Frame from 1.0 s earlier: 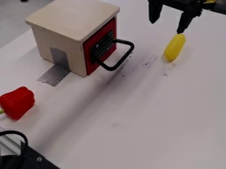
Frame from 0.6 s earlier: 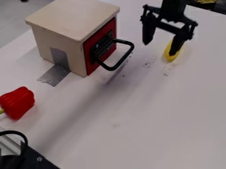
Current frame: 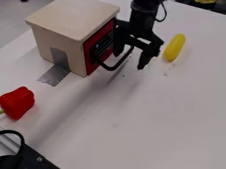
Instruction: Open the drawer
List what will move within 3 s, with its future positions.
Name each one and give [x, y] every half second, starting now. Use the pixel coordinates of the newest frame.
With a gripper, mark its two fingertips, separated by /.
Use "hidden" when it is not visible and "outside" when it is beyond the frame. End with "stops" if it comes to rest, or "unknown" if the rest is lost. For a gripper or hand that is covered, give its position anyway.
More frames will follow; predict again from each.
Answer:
wooden drawer with red front: [82, 40] [82, 40] [82, 40] [91, 43] [107, 48] [112, 49] [116, 51]
black robot gripper: [116, 56]/[139, 69] [114, 63]/[135, 76] [117, 65]/[127, 71] [130, 67]/[137, 70] [148, 72]/[156, 76] [153, 70]/[164, 77] [159, 68]/[173, 78]

